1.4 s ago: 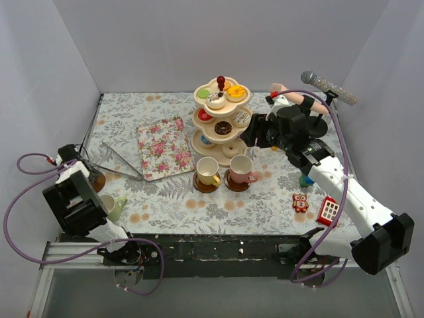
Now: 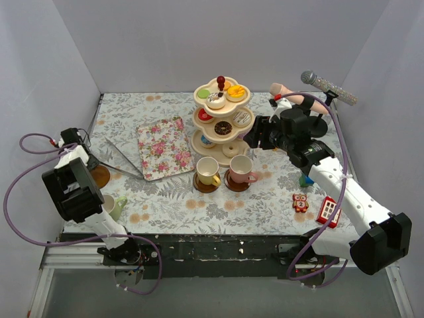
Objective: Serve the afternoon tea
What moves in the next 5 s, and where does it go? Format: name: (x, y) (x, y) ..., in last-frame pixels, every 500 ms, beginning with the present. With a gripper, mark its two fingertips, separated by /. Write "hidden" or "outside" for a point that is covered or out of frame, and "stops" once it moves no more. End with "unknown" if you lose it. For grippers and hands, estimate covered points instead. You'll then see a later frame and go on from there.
brown wooden saucer: (97, 177) (98, 178) (100, 179) (104, 183) (112, 190) (115, 192) stops
robot's left gripper: (83, 176)/(92, 169) (81, 176)/(84, 172) (80, 172)/(84, 169) (89, 177)/(92, 173) (102, 182)/(105, 178) (93, 186)/(105, 172) (101, 196)/(112, 182) (113, 188)/(121, 180) (120, 184)/(128, 176) (117, 194)/(129, 181) (119, 191)/(130, 180)
robot's right gripper: (244, 137)/(257, 136) (246, 140)/(258, 140) (246, 144)/(258, 143) (246, 145)/(258, 144) (247, 145)/(259, 144) (248, 145)/(260, 144) (250, 145)/(262, 144) (250, 144)/(262, 143) (249, 144)/(261, 144) stops

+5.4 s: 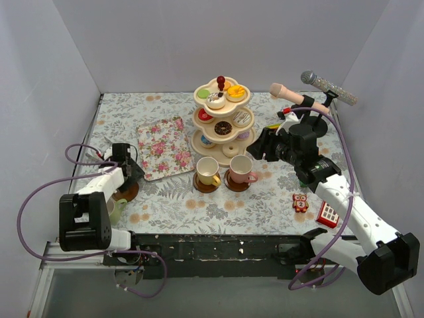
brown wooden saucer: (125, 191) (137, 191) (150, 196) (170, 200) (185, 203) (186, 202) (186, 202) (186, 203) (186, 203) (199, 210) (222, 214)
robot's left gripper: (130, 187)/(140, 178) (141, 189)/(151, 180) (152, 195)/(160, 187) (173, 198)/(182, 193) (189, 203)/(203, 197) (177, 180)/(201, 174) (114, 130)/(135, 117) (111, 142)/(133, 131) stops
robot's right gripper: (248, 147)/(259, 147) (246, 147)/(258, 147) (246, 147)/(257, 147) (246, 147)/(257, 147) (247, 147)/(258, 146) (244, 145)/(255, 142) (180, 176)/(188, 167) (174, 209)/(182, 199) (174, 211)/(182, 201) (184, 218)/(190, 209) (213, 226)/(221, 217)

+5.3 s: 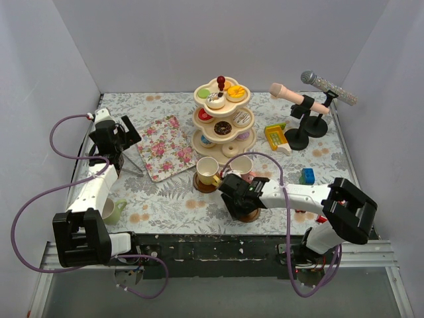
brown wooden saucer: (246, 210) (267, 206) (273, 202) (273, 196) (273, 185) (273, 181) stops
robot's left gripper: (113, 142)/(134, 132) (113, 142)/(134, 132) (113, 142)/(134, 132) (113, 142)/(134, 132) (113, 142)/(134, 132) (113, 142)/(134, 132) (113, 143)/(134, 132) (92, 162)/(110, 144) (86, 181)/(104, 161) (85, 185)/(102, 165) (87, 183)/(104, 163)
robot's right gripper: (234, 216)/(245, 210) (253, 209)/(265, 206) (259, 201)/(272, 200) (260, 189)/(272, 190) (262, 178)/(273, 179) (261, 173)/(273, 175) (265, 167)/(279, 168) (208, 151)/(220, 144) (139, 208)/(142, 196) (121, 213)/(119, 200) (121, 214)/(118, 201)

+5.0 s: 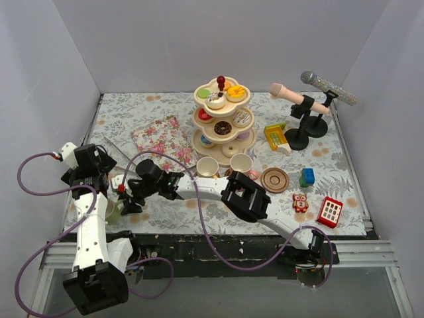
green cup: (111, 209) (110, 210) (114, 208) (137, 184) (185, 143) (263, 123) (268, 136) (274, 149) (266, 149) (255, 153) (250, 156)
robot's left gripper: (87, 183)/(104, 163) (88, 182)/(105, 162) (87, 180)/(105, 160) (73, 129)/(93, 110) (84, 128)/(103, 112) (116, 144)/(136, 133) (118, 141)/(138, 131) (127, 140)/(147, 131) (182, 121)/(201, 120) (220, 142)/(238, 143) (218, 135)/(237, 137)
robot's right gripper: (121, 214)/(118, 202) (123, 217)/(120, 209) (123, 213)/(123, 211) (145, 191)/(145, 189) (197, 141)/(199, 139) (276, 144)/(278, 143) (281, 166)/(283, 165) (281, 165)/(282, 164) (270, 156)/(272, 154) (260, 164)/(261, 161) (258, 167)/(259, 165)

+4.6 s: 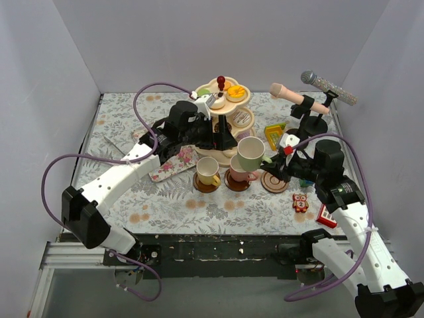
green cup: (252, 154) (249, 157) (249, 158) (253, 159) (257, 159) (262, 164) (264, 164) (269, 164) (280, 163) (283, 170) (282, 171)
robot's left gripper: (220, 143)/(238, 144) (220, 134)/(239, 137) (233, 149)/(241, 152) (238, 153)/(239, 154) (247, 149)/(248, 150) (250, 155)/(252, 156) (251, 155)/(253, 156) (256, 149)/(267, 154) (231, 140)/(255, 152) (160, 116)/(185, 115) (148, 119)/(171, 115)
robot's right gripper: (260, 165)/(261, 163) (257, 167)/(258, 165) (255, 169)/(256, 167) (257, 175)/(266, 160) (273, 140)/(287, 129) (265, 160)/(275, 155) (268, 158)/(268, 158) (280, 158)/(280, 158) (294, 160)/(294, 160) (295, 165)/(295, 165) (292, 167)/(292, 167)

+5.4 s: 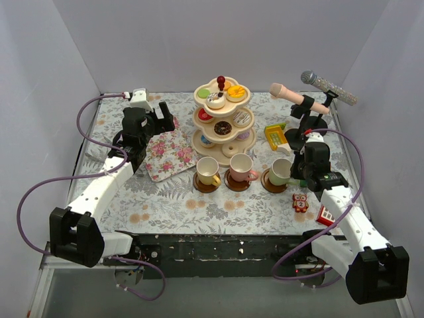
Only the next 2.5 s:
robot's left gripper: (148, 119)/(172, 115) (149, 119)/(173, 116) (149, 119)/(173, 116) (150, 120)/(174, 117) (147, 122)/(170, 117) (132, 126)/(153, 116)
robot's right gripper: (293, 168)/(293, 168) (292, 169)/(292, 169) (292, 169)/(292, 169) (288, 168)/(295, 169) (284, 164)/(301, 165) (303, 144)/(323, 147)

